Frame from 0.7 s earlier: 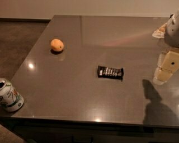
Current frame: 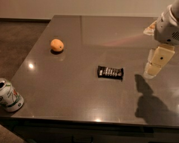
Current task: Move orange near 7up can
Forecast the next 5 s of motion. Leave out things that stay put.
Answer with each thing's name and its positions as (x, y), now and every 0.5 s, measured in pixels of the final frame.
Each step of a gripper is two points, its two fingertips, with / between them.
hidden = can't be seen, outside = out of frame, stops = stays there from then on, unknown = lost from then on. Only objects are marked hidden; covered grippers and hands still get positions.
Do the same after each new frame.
robot gripper: (148, 76)/(145, 32) (127, 69)/(126, 30) (109, 63)/(111, 29) (91, 58)/(97, 29) (77, 56)/(85, 31) (65, 57)/(73, 33) (55, 56)/(64, 35) (51, 55)/(60, 35) (48, 54)/(58, 36) (47, 53)/(57, 38) (53, 50)/(58, 42)

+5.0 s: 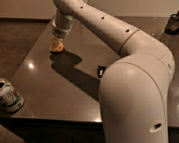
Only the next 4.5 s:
orange: (57, 46) (62, 45) (66, 48) (66, 54) (59, 62) (48, 72) (41, 80) (37, 86) (35, 88) (36, 89)
robot gripper: (53, 50)/(58, 42) (58, 49)/(63, 41) (63, 53)/(66, 43) (65, 60)/(65, 48) (59, 69)/(57, 56) (50, 79)/(45, 65) (44, 86)/(38, 72) (39, 92)/(33, 78) (38, 95)/(32, 81) (38, 96)/(32, 81)

